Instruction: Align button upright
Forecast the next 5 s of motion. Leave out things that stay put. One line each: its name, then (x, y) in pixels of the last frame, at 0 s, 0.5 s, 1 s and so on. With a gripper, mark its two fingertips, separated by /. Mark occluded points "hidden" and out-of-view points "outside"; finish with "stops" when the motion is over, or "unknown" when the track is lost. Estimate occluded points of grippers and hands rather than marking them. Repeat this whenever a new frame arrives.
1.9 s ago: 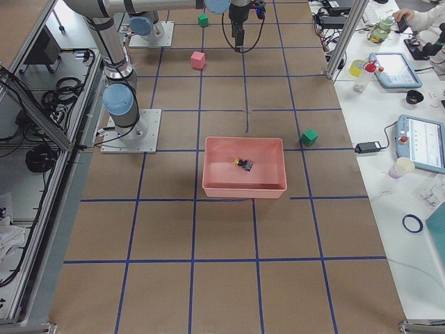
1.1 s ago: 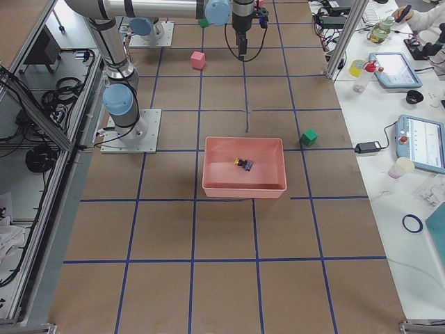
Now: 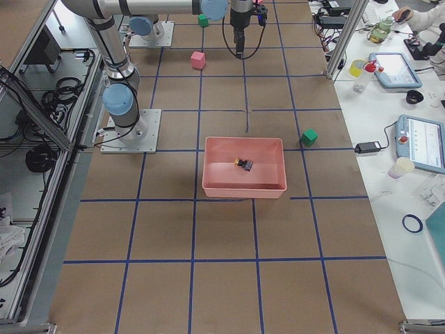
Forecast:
yellow-capped black push button: (243, 164) (243, 164) (243, 164) (243, 164) (243, 164) (243, 164) (243, 164) (247, 161) (253, 154) (260, 148) (266, 127)
robot's right gripper: (236, 44)/(238, 57) (245, 51)/(245, 66) (257, 87)/(257, 104) (260, 124)/(260, 141) (254, 144)/(254, 161) (244, 153)/(242, 170) (240, 157)/(238, 174) (237, 163)/(235, 177) (243, 165)/(241, 173) (252, 155)/(251, 162) (264, 123)/(262, 130)

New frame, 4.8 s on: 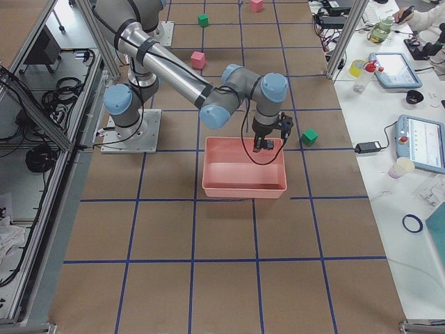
yellow-capped black push button: (264, 144) (268, 107) (272, 74) (268, 72) (265, 70) (262, 70) stops
robot's left gripper: outside outside outside outside outside outside outside outside outside outside/(247, 2) (245, 12)/(246, 22)
robot's right gripper: (258, 142)/(257, 149) (265, 100)/(264, 106) (265, 76)/(265, 81) (262, 70)/(261, 75) (260, 69)/(259, 74) (257, 70)/(256, 76) (258, 60)/(257, 72) (258, 62)/(258, 74) (247, 60)/(247, 73) (234, 45)/(233, 59) (234, 42)/(233, 55)

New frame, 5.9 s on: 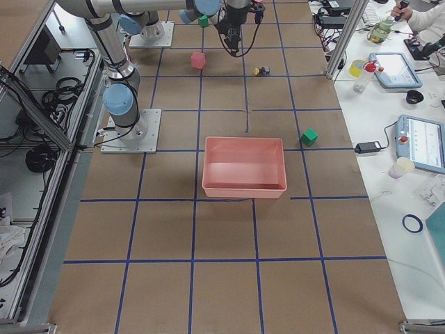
yellow-capped black push button: (261, 71) (261, 71) (261, 71) (261, 71) (261, 71) (261, 71) (262, 71) (262, 70) (263, 69) (261, 66) (256, 62)
robot's left gripper: (240, 40)/(238, 50) (239, 51)/(239, 60) (243, 57)/(245, 67) (248, 61)/(251, 71) (252, 64)/(255, 74) (253, 67)/(255, 75) (256, 68)/(258, 74) (257, 67)/(259, 73) (258, 66)/(259, 71) (258, 59)/(259, 64) (254, 51)/(255, 56)

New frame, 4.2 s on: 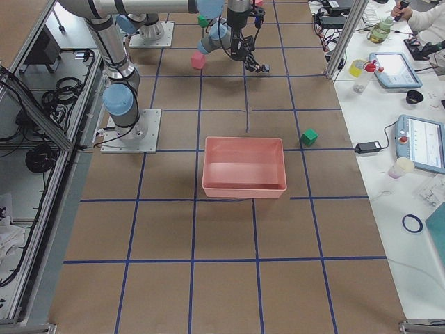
yellow-capped black push button: (263, 68) (259, 64) (254, 60) (250, 61) (245, 67) (242, 70) stops
robot's left gripper: (258, 64)/(259, 69) (257, 54)/(258, 59) (251, 50)/(253, 55) (244, 59)/(249, 62) (239, 66)/(244, 69) (239, 65)/(246, 68) (241, 52)/(254, 58) (240, 22)/(251, 28) outside/(239, 3) outside outside

